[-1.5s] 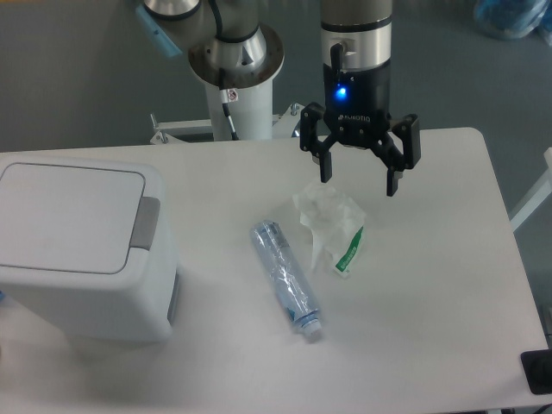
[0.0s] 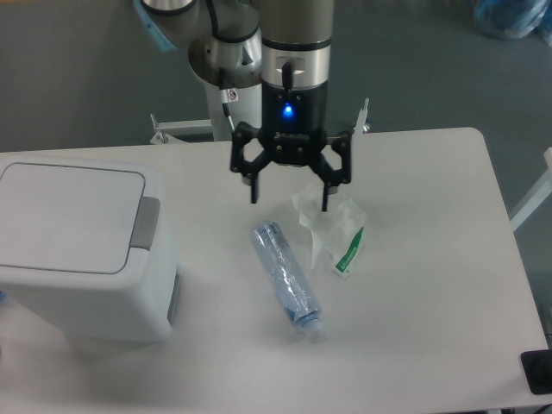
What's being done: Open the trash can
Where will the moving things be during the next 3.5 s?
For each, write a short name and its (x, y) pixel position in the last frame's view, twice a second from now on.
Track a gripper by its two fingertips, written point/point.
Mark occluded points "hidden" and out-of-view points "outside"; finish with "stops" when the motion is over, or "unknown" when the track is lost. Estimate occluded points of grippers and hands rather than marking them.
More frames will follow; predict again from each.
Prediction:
white trash can lid: (71, 217) (71, 217) (71, 217) (71, 217) (71, 217) (71, 217) (38, 197) (4, 177)
black two-finger gripper: (254, 203)/(324, 210) (204, 213)/(276, 222) (172, 222)/(243, 233) (156, 231)/(228, 243) (151, 234)/(221, 246) stops

